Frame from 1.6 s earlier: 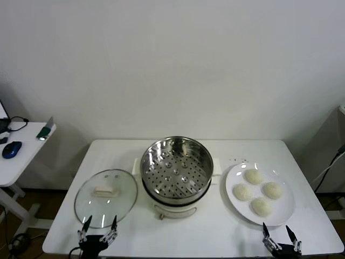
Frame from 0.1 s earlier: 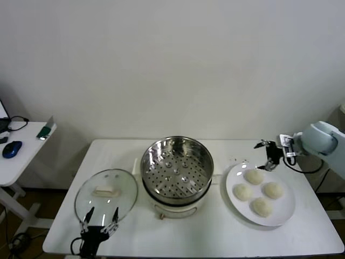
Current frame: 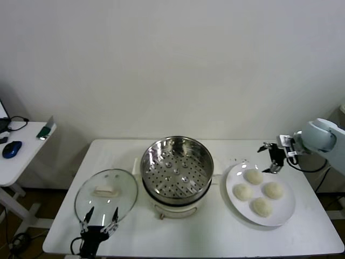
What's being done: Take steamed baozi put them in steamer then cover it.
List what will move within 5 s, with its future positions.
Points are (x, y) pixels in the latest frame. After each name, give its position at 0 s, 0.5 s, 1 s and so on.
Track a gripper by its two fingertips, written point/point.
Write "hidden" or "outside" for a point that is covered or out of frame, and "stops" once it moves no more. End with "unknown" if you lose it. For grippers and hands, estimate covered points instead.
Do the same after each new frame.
white baozi: (254, 176) (254, 176) (254, 176) (251, 175) (246, 163) (221, 147) (188, 139) (179, 154) (175, 157) stops
robot's right gripper: (266, 161)/(271, 181) (263, 170)/(268, 188) (256, 169)/(260, 186) (254, 170)/(257, 185) (246, 155)/(251, 169) (207, 125)/(219, 137) (178, 145)/(195, 149) (172, 156)/(188, 158) (170, 157)/(185, 158) (169, 149)/(189, 153) (217, 133)/(232, 150)

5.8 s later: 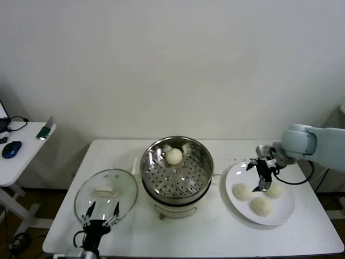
white baozi: (243, 192) (243, 192) (243, 192) (241, 191) (236, 163) (214, 147) (174, 153) (162, 166) (158, 169) stops
robot's right gripper: (250, 177)/(255, 198) (247, 181)/(250, 200) (245, 184)/(249, 203) (244, 185)/(247, 200) (242, 159)/(246, 174) (209, 135)/(212, 151) (172, 152)/(175, 168) (162, 162)/(165, 177) (161, 160)/(164, 177) (178, 147)/(183, 166) (244, 154)/(252, 175)

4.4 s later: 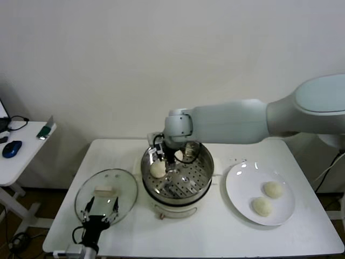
white baozi: (262, 207) (262, 207) (262, 207) (262, 207) (262, 207) (261, 205) (249, 184) (234, 158) (204, 154) (184, 172) (178, 185)
robot's right gripper: (170, 151)/(175, 170) (231, 147)/(239, 168) (265, 181)/(273, 203) (266, 194)/(273, 216) (264, 198)/(270, 219) (262, 198)/(267, 216) (257, 192)/(264, 209) (233, 148)/(245, 163) (192, 152)/(211, 160) (174, 174)/(193, 177) (171, 185)/(189, 188)

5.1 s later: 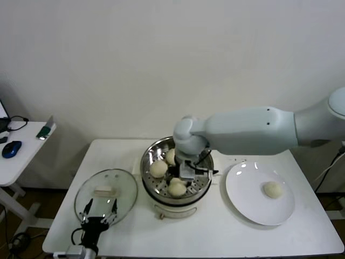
white baozi: (273, 190) (273, 190) (273, 190) (273, 190) (273, 190) (273, 189) (271, 188) (270, 188) (264, 178) (241, 153) (207, 148)
robot's right gripper: (171, 186)/(189, 188) (169, 183)/(191, 186) (206, 147)/(226, 159) (262, 159)/(274, 178) (278, 175)/(287, 195) (278, 182)/(286, 202) (272, 179)/(277, 197) (272, 183)/(277, 198) (267, 176)/(272, 189) (242, 143)/(247, 157) (204, 142)/(210, 157)

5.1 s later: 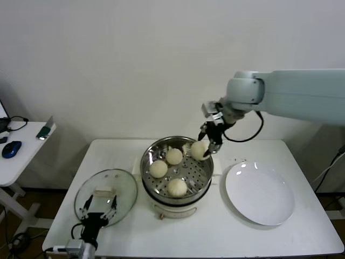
white baozi: (200, 151) (192, 165) (194, 169) stops
robot's left gripper: (93, 193)/(115, 193) (92, 192)/(115, 192) (91, 193)/(114, 192) (91, 193)/(114, 192) (89, 191)/(112, 190) (88, 184)/(112, 185) (85, 183)/(109, 185) (78, 182)/(103, 187) (72, 180)/(91, 190) (87, 183)/(97, 194) (97, 182)/(103, 193)
robot's right gripper: (200, 146)/(206, 161) (193, 159)/(199, 173) (195, 164)/(201, 177) (191, 156)/(199, 174) (182, 125)/(181, 146) (220, 100)/(206, 115) (259, 118)/(239, 127) (274, 166)/(252, 170) (275, 187)/(252, 189) (275, 196)/(252, 197) (275, 199)/(252, 200)

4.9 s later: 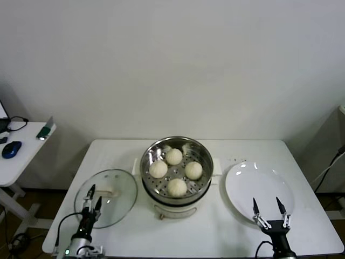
glass lid with cream handle: (106, 199) (106, 199) (105, 197) (101, 194) (96, 187) (101, 165) (132, 159) (171, 163) (180, 167) (178, 167) (177, 167)
robot's left gripper: (95, 183)/(102, 194) (98, 176)/(104, 188) (100, 178)/(102, 185) (102, 182)/(102, 183) (90, 170)/(91, 171) (86, 142)/(87, 143) (123, 137)/(124, 138) (164, 140)/(164, 142) (175, 143)/(176, 145) (174, 145)/(174, 146) (173, 145)/(174, 147)
robot's right gripper: (275, 199)/(252, 199) (274, 202)/(251, 203) (272, 203)/(249, 204) (271, 203)/(248, 204) (276, 203)/(252, 204) (277, 203)/(254, 204) (277, 202)/(254, 202) (280, 203)/(256, 202) (280, 204)/(257, 204) (280, 206)/(257, 205) (279, 207)/(256, 206)

